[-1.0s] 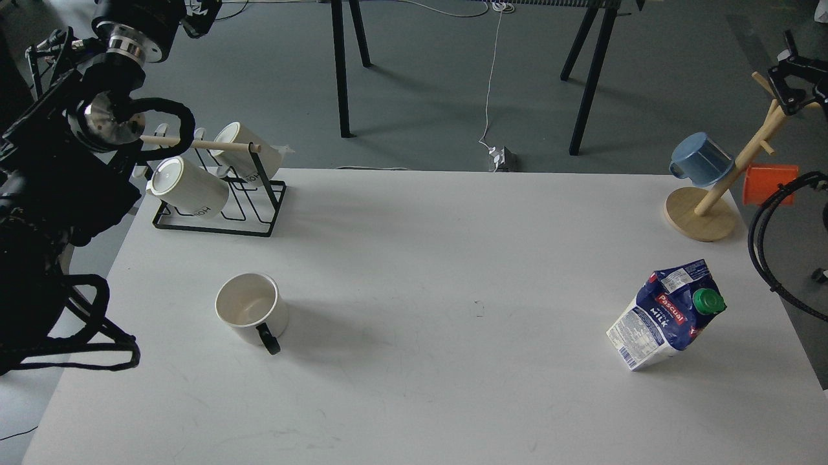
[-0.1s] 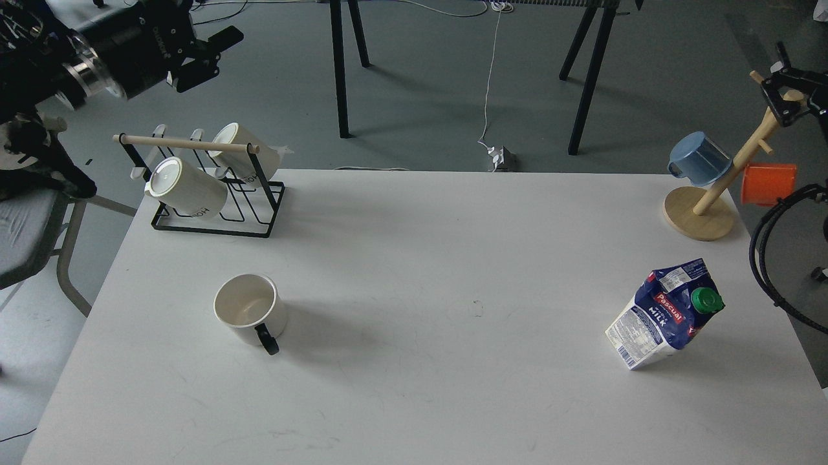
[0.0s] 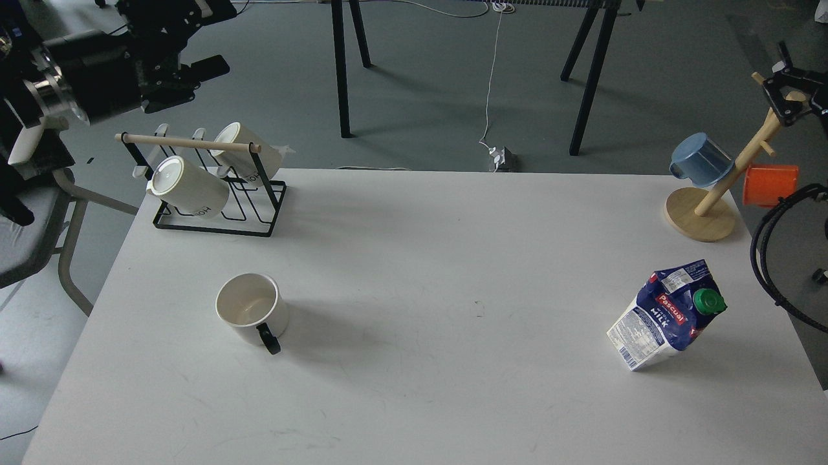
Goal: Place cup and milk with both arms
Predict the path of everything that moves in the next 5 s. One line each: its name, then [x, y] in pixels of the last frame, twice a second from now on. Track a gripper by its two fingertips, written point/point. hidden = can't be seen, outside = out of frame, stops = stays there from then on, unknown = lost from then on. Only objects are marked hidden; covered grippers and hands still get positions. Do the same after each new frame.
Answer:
white mug with black handle: [252, 310] [252, 310] [252, 310] [252, 310] [258, 313] [322, 317] [424, 324] [498, 335] [494, 341] stops
robot's left gripper: [233, 37]/[224, 85] [241, 240]/[202, 213] [245, 275]/[210, 247] [247, 285]/[220, 265] [244, 290]/[239, 286] [269, 251]/[268, 250] [464, 260]/[463, 258] [490, 311]/[485, 303] [485, 311]/[460, 279] [483, 60]/[441, 76] outside
robot's right gripper: outside/[781, 49] outside/[796, 43] outside/[806, 43] outside/[821, 54] outside/[821, 57] outside outside outside outside outside outside

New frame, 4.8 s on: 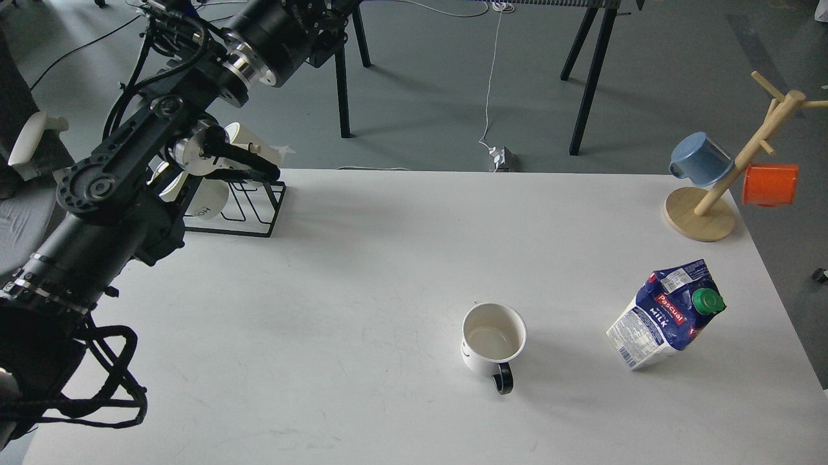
blue and white milk carton with green cap: [665, 315] [665, 315] [665, 315] [665, 315] [665, 315] [663, 314] [631, 302] [579, 285] [547, 293] [543, 299] [543, 298]
robot's left gripper: outside/[363, 4] outside/[213, 15] outside/[207, 27] outside/[199, 19] outside/[192, 17] outside/[183, 18] outside/[186, 12] outside/[179, 8] outside/[168, 10] outside/[170, 11] outside/[184, 18]
robot's right gripper: outside outside/[801, 352] [754, 371]/[690, 389] [716, 327]/[653, 346] [714, 312]/[652, 329] [692, 301]/[659, 307] [695, 294]/[664, 297] [591, 275]/[561, 281] [562, 287]/[532, 295] [572, 295]/[524, 308] [579, 299]/[521, 314]

